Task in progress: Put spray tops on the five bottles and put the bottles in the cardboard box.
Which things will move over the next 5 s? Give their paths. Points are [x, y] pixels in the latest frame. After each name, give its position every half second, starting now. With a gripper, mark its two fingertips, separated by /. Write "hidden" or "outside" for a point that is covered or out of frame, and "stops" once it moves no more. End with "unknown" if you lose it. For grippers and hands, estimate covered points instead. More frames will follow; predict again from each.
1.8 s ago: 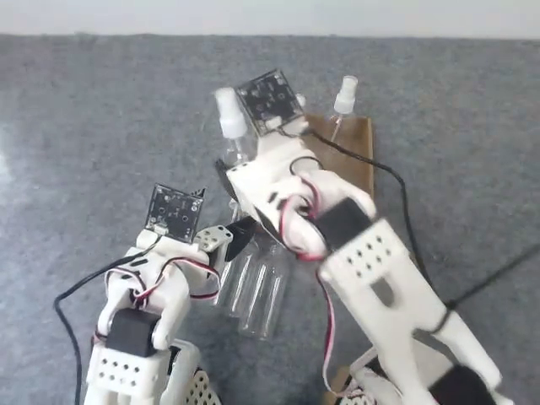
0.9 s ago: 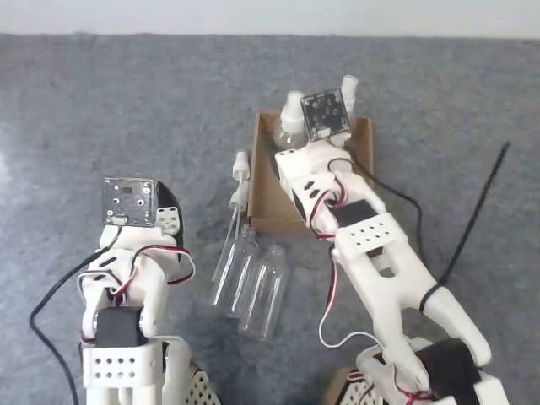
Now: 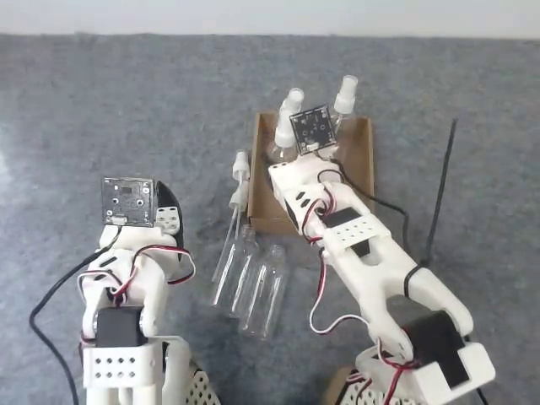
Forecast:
clear plastic bottle: [266, 292] [266, 292] [266, 292] [266, 292] [266, 292] [266, 292] [266, 292] [266, 292] [280, 293] [305, 296] [329, 298]
clear plastic bottle: [235, 272] [235, 272] [235, 272] [235, 272] [235, 272] [235, 272] [235, 272] [235, 272] [237, 273] [241, 274] [246, 275]
right gripper: [267, 157]/[302, 147] [262, 161]/[298, 151] [262, 161]/[299, 151] [262, 155]/[309, 148] [262, 160]/[310, 149] [262, 165]/[310, 151] [261, 155]/[311, 141] [256, 159]/[308, 144] [266, 200]/[314, 184] [289, 236]/[332, 223] [312, 271]/[349, 263]

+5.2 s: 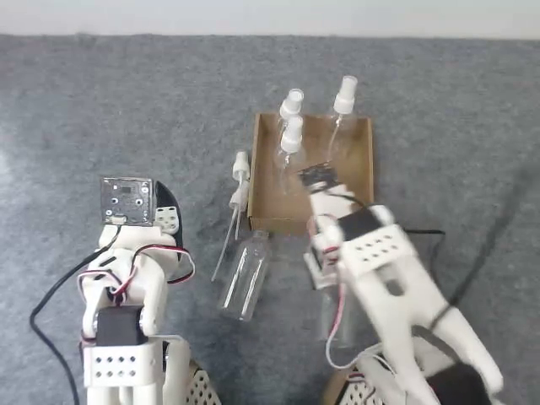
clear plastic bottle: [339, 299] hidden [478, 277] hidden hidden hidden hidden hidden hidden hidden hidden
white spray top with tube: [240, 187] [240, 187] [240, 187] [235, 190] [220, 195] [198, 197] [178, 188] [157, 179] [152, 209] [141, 197] [142, 171]
left gripper: [154, 181]/[159, 181] [157, 177]/[171, 177] [185, 161]/[210, 163] [217, 158]/[240, 160] [216, 162]/[231, 164] [195, 160]/[211, 162] [176, 148]/[192, 150] [157, 136]/[175, 138] [153, 163]/[172, 164] [128, 150]/[152, 147] [114, 120]/[143, 113]
right gripper: [321, 285]/[356, 278] [406, 274]/[443, 263] [447, 261]/[487, 251] [445, 259]/[485, 250] [445, 259]/[485, 250] [446, 259]/[485, 250] [447, 258]/[487, 251] [447, 250]/[488, 250] [442, 249]/[483, 251] [360, 243]/[397, 230] [269, 245]/[300, 219]

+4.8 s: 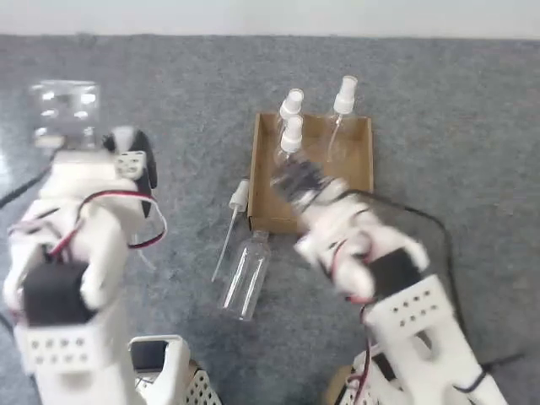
clear plastic bottle: hidden hidden [257, 258] [261, 252] [267, 239] [273, 226] [279, 219] [283, 212] [277, 177] [275, 197] [322, 177]
white spray top with tube: [133, 183] [154, 152] [170, 153] [186, 169] [210, 179] [235, 189] [261, 189] [267, 181] [270, 144] [265, 165] [316, 148]
left gripper: [110, 135]/[138, 129] [120, 97]/[151, 88] [137, 99]/[165, 89] [157, 119]/[185, 110] [182, 136]/[210, 130] [207, 154]/[235, 149] [232, 166]/[270, 170] [174, 152]/[226, 159] [214, 201]/[273, 235] [218, 198]/[272, 237] [202, 198]/[248, 222]
right gripper: [300, 238]/[333, 214] [224, 255]/[251, 225] [213, 265]/[240, 230] [218, 256]/[245, 221] [226, 239]/[254, 203] [235, 221]/[262, 185] [248, 213]/[273, 173] [245, 197]/[281, 172] [248, 158]/[291, 143] [243, 182]/[288, 164] [292, 160]/[340, 147]

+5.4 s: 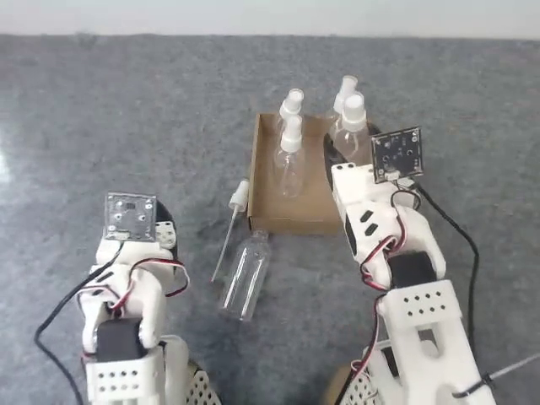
clear plastic bottle: [354, 161] [342, 163] [337, 170] stops
white spray top with tube: [354, 135] [343, 139] [337, 148] [337, 148] [345, 147] [352, 151] [346, 150] [343, 149] hidden [344, 151] [344, 151]
left gripper: [152, 201]/[158, 200] [154, 203]/[160, 202] [154, 203]/[160, 202] [154, 203]/[160, 202] [154, 203]/[160, 202] [154, 203]/[160, 202] [154, 203]/[160, 202] [154, 203]/[160, 202] [151, 203]/[157, 202] [121, 193]/[132, 192] [59, 160]/[83, 156]
right gripper: [327, 134]/[371, 123] [318, 138]/[361, 132] [316, 149]/[356, 143] [316, 149]/[356, 143] [322, 148]/[367, 144] [323, 148]/[370, 144] [323, 138]/[370, 134] [324, 121]/[372, 117] [314, 130]/[362, 124] [245, 250]/[289, 236] [220, 278]/[264, 268]

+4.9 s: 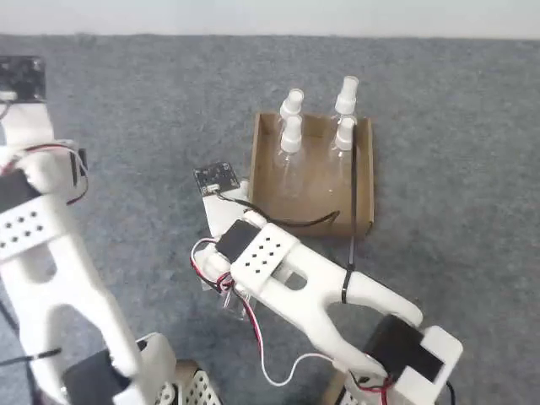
clear plastic bottle: [247, 276] [246, 277] [219, 292] [342, 241] [445, 221] [472, 234] [472, 239] [475, 247] [478, 250] [479, 237] hidden
white spray top with tube: [231, 223] [231, 223] [228, 222] [228, 222] [228, 222] [221, 221] [204, 220] [180, 217] [161, 218] [161, 231] [158, 224]
left gripper: [59, 160]/[83, 156] [59, 159]/[83, 154] [59, 159]/[83, 154] [130, 174]/[158, 176] [193, 186]/[222, 192] [213, 185]/[235, 191] [205, 180]/[221, 185] [182, 174]/[200, 178] [164, 172]/[183, 175] [164, 185]/[182, 189] [158, 165]/[176, 166]
right gripper: [219, 277]/[264, 267] [224, 282]/[262, 272] [200, 299]/[237, 287] [325, 248]/[363, 237] [428, 229]/[465, 219] [454, 241]/[490, 232] [452, 246]/[490, 236] [455, 252]/[492, 243] [457, 255]/[495, 246] [457, 245]/[495, 239] [442, 225]/[481, 218]

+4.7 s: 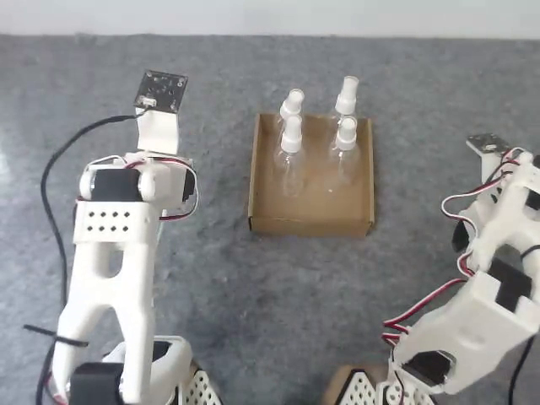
clear plastic bottle: [480, 231] hidden [323, 224] [266, 249] [266, 249] [266, 249] [264, 240] [266, 222] [269, 208] [258, 192] [246, 175]
white spray top with tube: [160, 236] [156, 216] [141, 150] [155, 137] [171, 141] [211, 172] [229, 207] [238, 200] [253, 177] [242, 160] [231, 143]
left gripper: [164, 191]/[182, 194] [153, 148]/[173, 148] [105, 82]/[132, 76] [109, 58]/[136, 52] [133, 67]/[158, 60] [186, 105]/[208, 102] [202, 151]/[223, 149] [208, 152]/[230, 152] [185, 137]/[226, 136] [198, 166]/[246, 183] [211, 196]/[266, 230]
right gripper: [456, 240]/[495, 235] [432, 215]/[472, 206] [292, 219]/[328, 192] [229, 249]/[257, 217] [229, 249]/[257, 217] [229, 250]/[257, 217] [225, 235]/[251, 201] [229, 219]/[256, 187] [235, 198]/[270, 174] [226, 184]/[265, 161] [218, 170]/[259, 148]

